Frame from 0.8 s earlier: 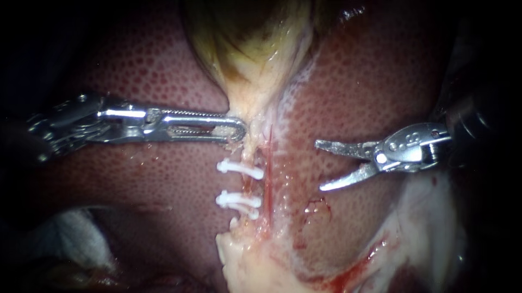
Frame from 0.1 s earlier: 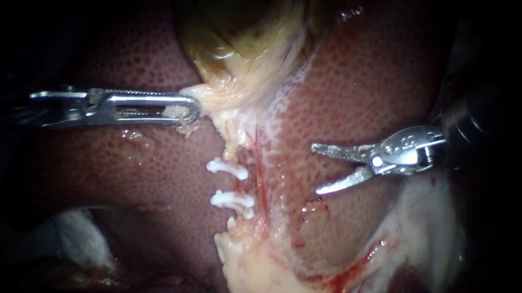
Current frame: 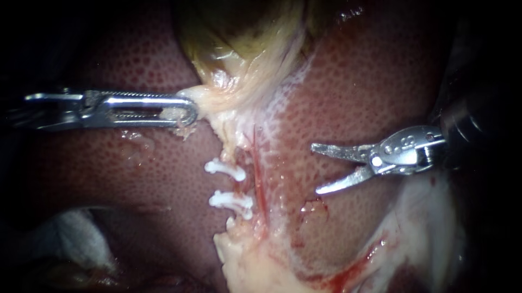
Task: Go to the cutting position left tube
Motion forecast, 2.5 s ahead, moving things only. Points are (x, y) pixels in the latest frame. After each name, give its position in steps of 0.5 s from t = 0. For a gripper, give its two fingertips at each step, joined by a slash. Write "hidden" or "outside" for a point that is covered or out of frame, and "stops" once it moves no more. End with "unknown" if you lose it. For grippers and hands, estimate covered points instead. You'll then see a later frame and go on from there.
right gripper: (312, 147)/(316, 192) (297, 154)/(300, 198) (261, 163)/(259, 204) (231, 174)/(226, 214) (214, 175)/(206, 212) (198, 200)/(195, 203)

